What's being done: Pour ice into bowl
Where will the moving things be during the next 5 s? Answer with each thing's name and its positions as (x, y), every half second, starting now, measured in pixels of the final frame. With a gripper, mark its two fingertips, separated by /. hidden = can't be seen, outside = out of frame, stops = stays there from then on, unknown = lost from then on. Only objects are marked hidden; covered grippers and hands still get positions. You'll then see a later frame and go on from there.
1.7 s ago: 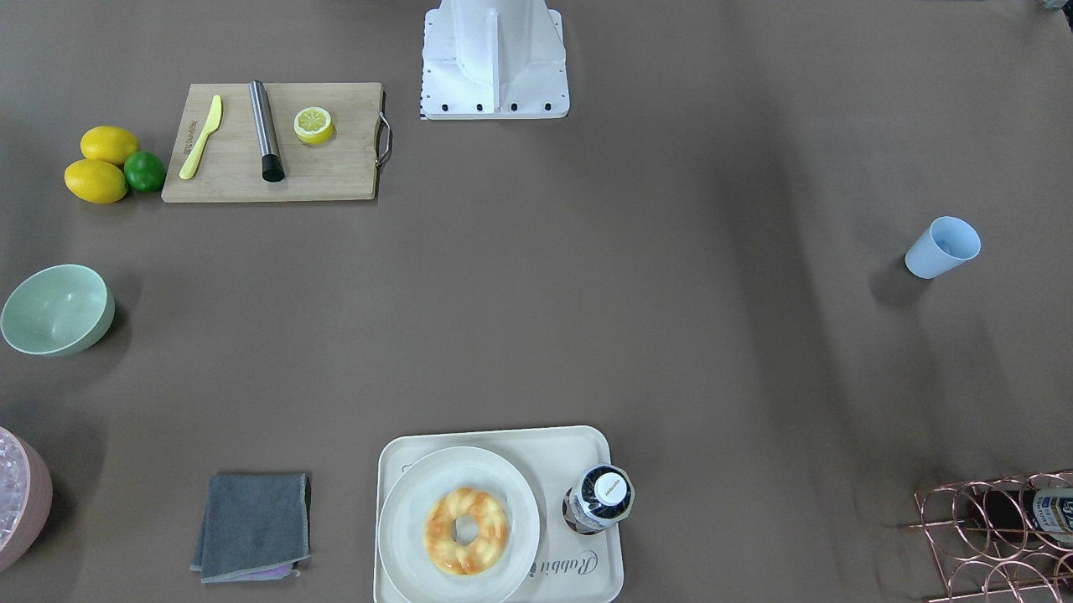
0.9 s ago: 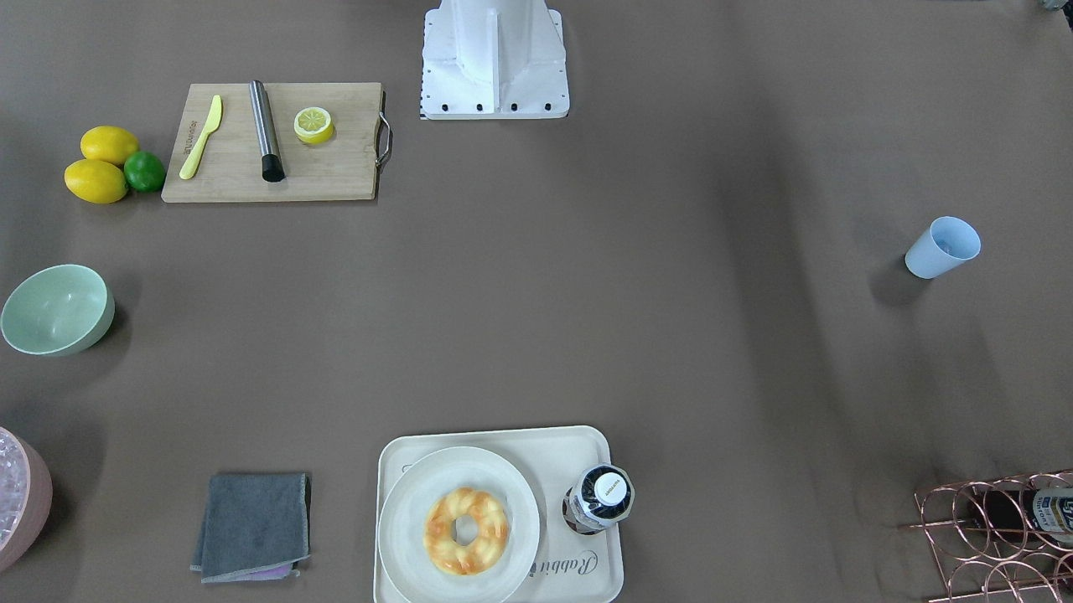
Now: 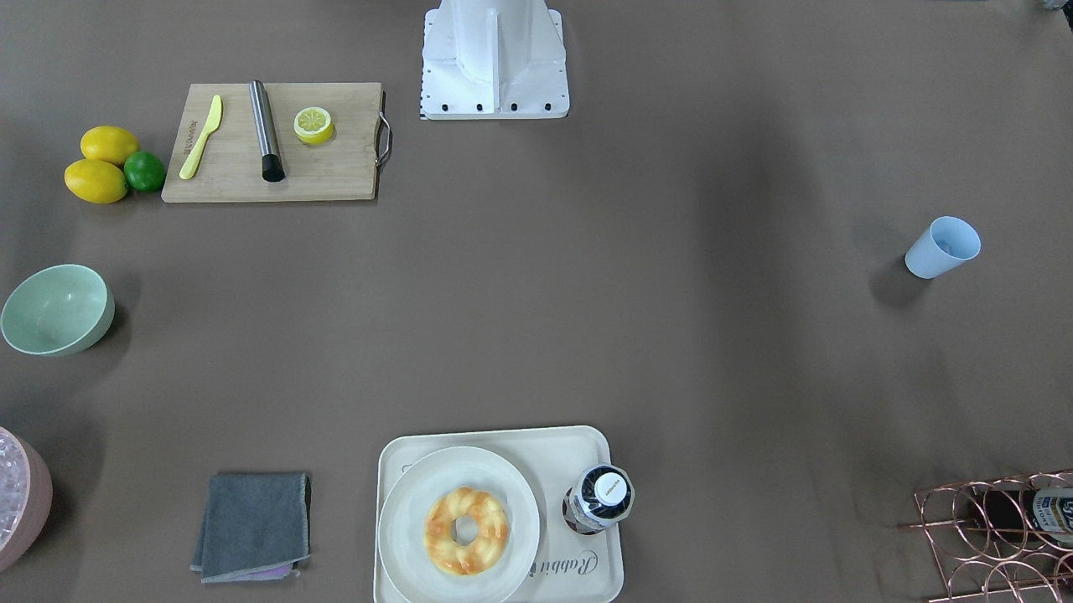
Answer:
mint green bowl: (57, 310) (57, 310) (57, 310) (57, 310) (57, 310) (57, 310) (57, 310) (57, 310) (70, 322) (89, 324) (132, 323)
robot's left gripper: outside outside outside outside/(1041, 248) (1040, 221)/(1012, 266) (1027, 216)/(1007, 266) (985, 213)/(973, 267) (966, 204)/(961, 261) (940, 193)/(942, 248) (913, 205)/(919, 258) (916, 205)/(923, 257)
robot's right gripper: outside outside (7, 316)/outside (34, 335)/outside (35, 341)/outside (31, 332)/outside (28, 327)/outside (39, 328)/(9, 332) (31, 327)/(27, 327) (41, 328)/(37, 329) (80, 328)/(76, 329)

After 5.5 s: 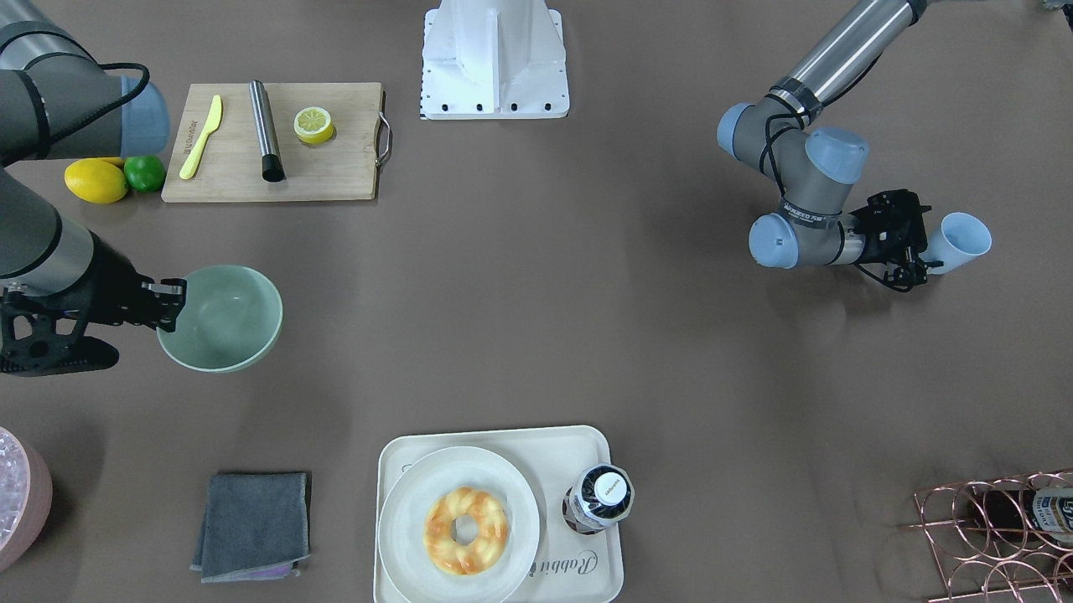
mint green bowl: (220, 318) (320, 311) (419, 302) (497, 280) (556, 264) (551, 269) (548, 277) (546, 283) stops
light blue cup: (954, 245) (957, 244) (959, 243) (963, 245) (968, 248) (971, 253) (941, 254) (901, 250) (834, 234) (767, 219) (682, 204)
robot's left gripper: (927, 210)/(937, 261) (940, 216)/(953, 266) (951, 219)/(964, 267) (954, 223)/(967, 265) (955, 230)/(967, 269) (959, 235)/(966, 278) (932, 242)/(934, 287) (906, 240)/(904, 286) (880, 230)/(875, 276) (789, 214)/(778, 259) (668, 183)/(650, 222)
robot's right gripper: (170, 323)/(166, 324) (275, 321)/(271, 321) (372, 301)/(368, 301) (469, 274)/(466, 274) (509, 264)/(506, 264) (507, 274)/(504, 274) (507, 284)/(505, 284) (503, 291)/(496, 292) (481, 304)/(441, 306) (350, 327)/(300, 334) (212, 327)/(130, 333)

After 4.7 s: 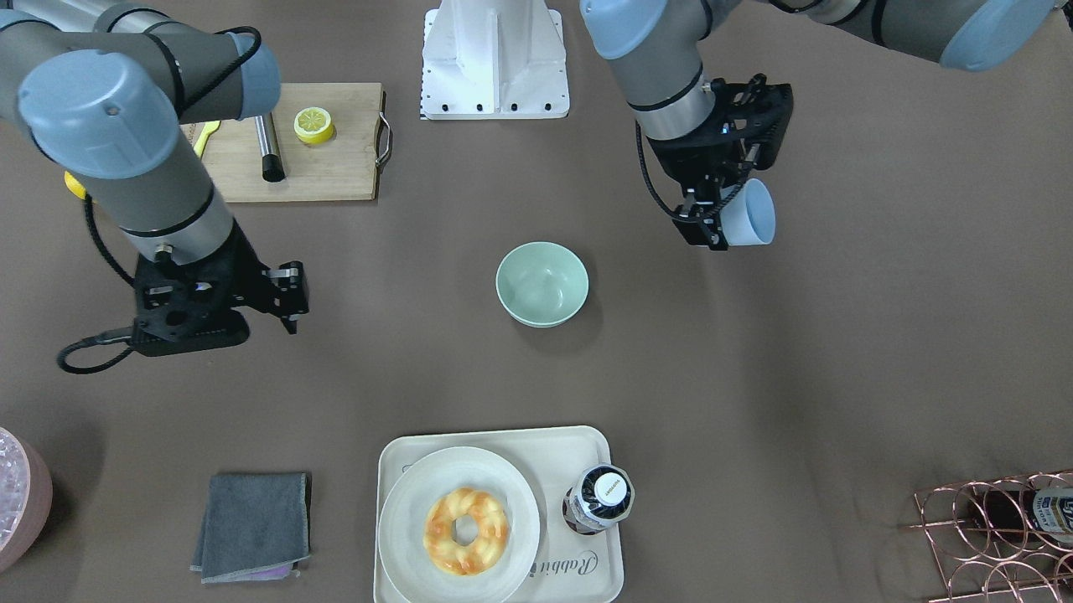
light blue cup: (741, 213) (644, 198) (554, 189) (524, 214) (512, 232) (500, 250) (493, 264) (490, 261) (490, 257) (502, 254) (516, 252)
robot's left gripper: (740, 204)/(725, 247) (629, 171)/(608, 208) (559, 181)/(538, 214) (529, 207)/(509, 239) (502, 229)/(485, 259) (498, 252)/(486, 280) (495, 262)/(489, 288) (492, 264)/(491, 285) (483, 258)/(488, 273) (488, 247)/(500, 257) (501, 258)/(519, 268)
robot's right gripper: (291, 328)/(238, 335) (156, 333)/(72, 336) (18, 347)/outside outside outside outside outside outside outside stops

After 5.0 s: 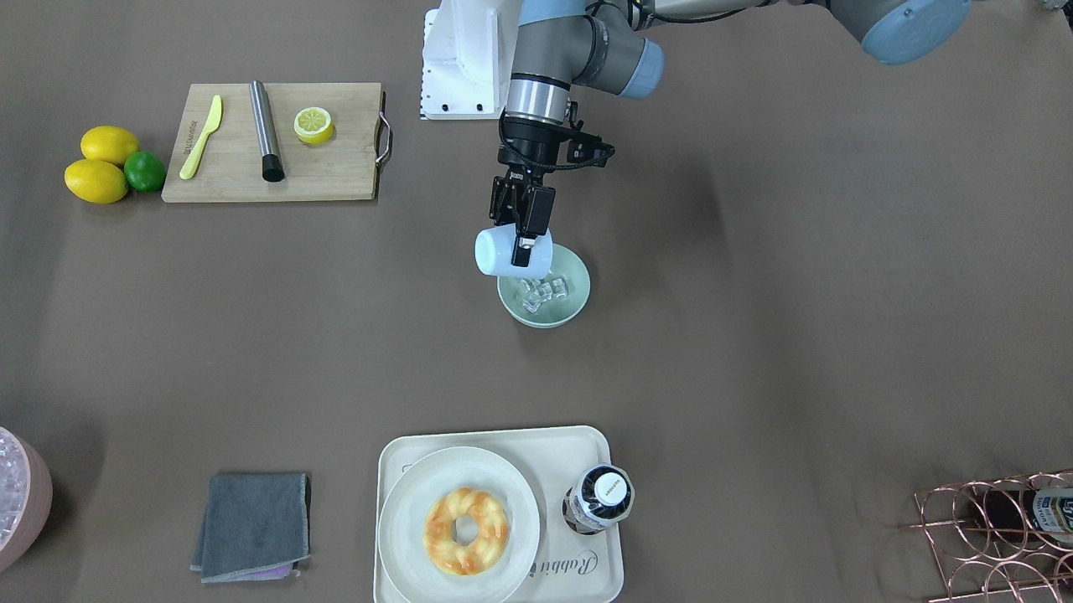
light blue cup: (513, 251) (558, 256) (616, 259) (771, 248) (914, 229) (1013, 225) (1039, 239) (1034, 248) (1029, 257) (1017, 264) (1002, 270)
robot's left gripper: (500, 258)/(518, 268) (511, 269)/(531, 278) (604, 264)/(614, 284) (771, 245)/(779, 279) (917, 217)/(926, 259) (1020, 206)/(1030, 249) (1042, 228)/(1051, 269) (1035, 238)/(1042, 278) (1026, 241)/(1032, 281) (1015, 237)/(1021, 287) (1003, 243)/(1006, 297)
robot's right gripper: outside outside outside outside (31, 310)/outside (161, 307)/(95, 295) (311, 295)/(244, 285) (427, 280)/(360, 273) (520, 265)/(456, 260) (538, 266)/(478, 262) (531, 277)/(475, 274)

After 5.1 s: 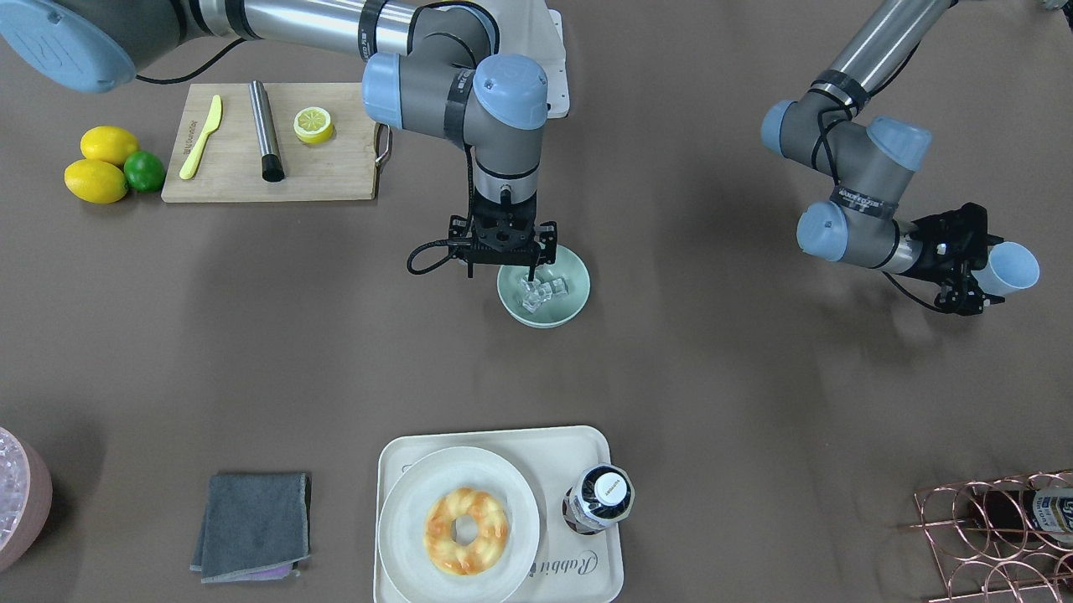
mint green bowl: (543, 285) (543, 285) (543, 283) (540, 282) (476, 298) (347, 298) (189, 291) (92, 287) (6, 283) hidden hidden
clear ice cubes: (542, 291) (542, 291) (540, 290) (535, 289) (475, 304) (353, 303) (206, 296) (106, 292) (16, 288) hidden hidden
robot's left gripper: (999, 242)/(999, 296) (988, 225)/(975, 283) (1016, 214)/(984, 277) outside outside outside outside outside outside outside outside
robot's right gripper: (528, 279)/(473, 275) (518, 284)/(468, 281) (500, 286)/(492, 285) (501, 286)/(497, 285) (447, 305)/(444, 305) (306, 314)/(303, 314) (140, 305)/(136, 306) (27, 293)/(23, 294) outside outside outside

